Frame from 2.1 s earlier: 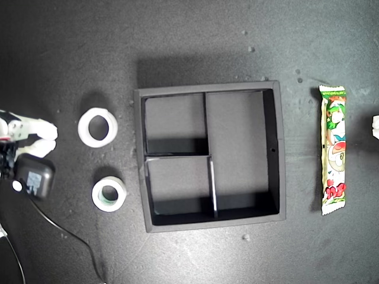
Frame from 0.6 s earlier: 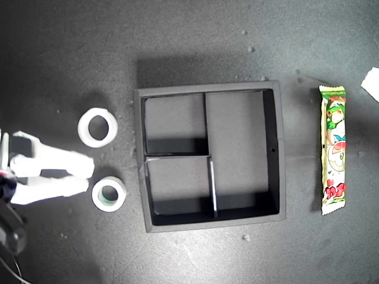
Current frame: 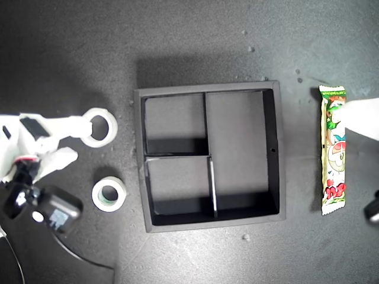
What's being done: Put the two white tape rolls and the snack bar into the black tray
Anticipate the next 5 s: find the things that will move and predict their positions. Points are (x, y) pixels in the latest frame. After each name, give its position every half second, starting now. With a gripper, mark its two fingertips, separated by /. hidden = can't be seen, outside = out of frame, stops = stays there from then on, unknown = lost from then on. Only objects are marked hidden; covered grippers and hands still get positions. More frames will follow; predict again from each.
thin white tape roll: (98, 127) (98, 127) (98, 127) (89, 125) (110, 126) (139, 129) (168, 131) (176, 128) (169, 124) stops
colorful wrapped snack bar: (333, 150) (333, 150) (333, 150) (333, 150) (324, 165) (312, 183) (300, 201) (258, 188) (240, 176) (231, 162) (231, 162)
robot's left gripper: (81, 153)/(87, 138) (81, 151)/(88, 137) (89, 151)/(96, 137) (88, 143)/(90, 141) (85, 140)/(86, 138) (120, 149)/(122, 148) (152, 149)/(153, 147) (159, 148)/(160, 147) (154, 145)/(170, 131) (89, 184)/(105, 167) (90, 218)/(103, 205)
robot's right gripper: (344, 119)/(343, 116) (329, 144)/(325, 140) (335, 145)/(331, 141) (349, 157)/(338, 150) (334, 161)/(324, 156) (336, 173)/(332, 171) (297, 208)/(292, 209) (251, 196)/(246, 197) (258, 184)/(235, 187) (319, 171)/(318, 171) outside

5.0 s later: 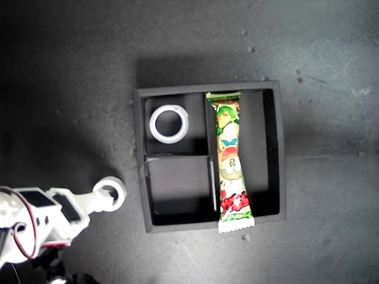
thick white tape roll: (109, 193) (109, 193) (109, 193) (100, 186) (113, 193) (155, 197) (178, 197) stops
robot's left gripper: (90, 218)/(103, 205) (97, 221)/(109, 208) (96, 216)/(108, 204) (101, 195)/(103, 193) (94, 204)/(95, 202) (152, 214)/(154, 213) (163, 210)/(173, 202) (160, 216)/(180, 202) (73, 169)/(74, 168) (48, 150)/(48, 149) (52, 156)/(52, 156)
robot's right gripper: outside outside outside (376, 124)/(376, 124) (367, 119)/(367, 119) (371, 135)/(371, 135) (372, 139)/(372, 138) (372, 139)/(372, 138) (372, 138)/(372, 132) (372, 138)/(372, 132) (372, 144)/(372, 137)

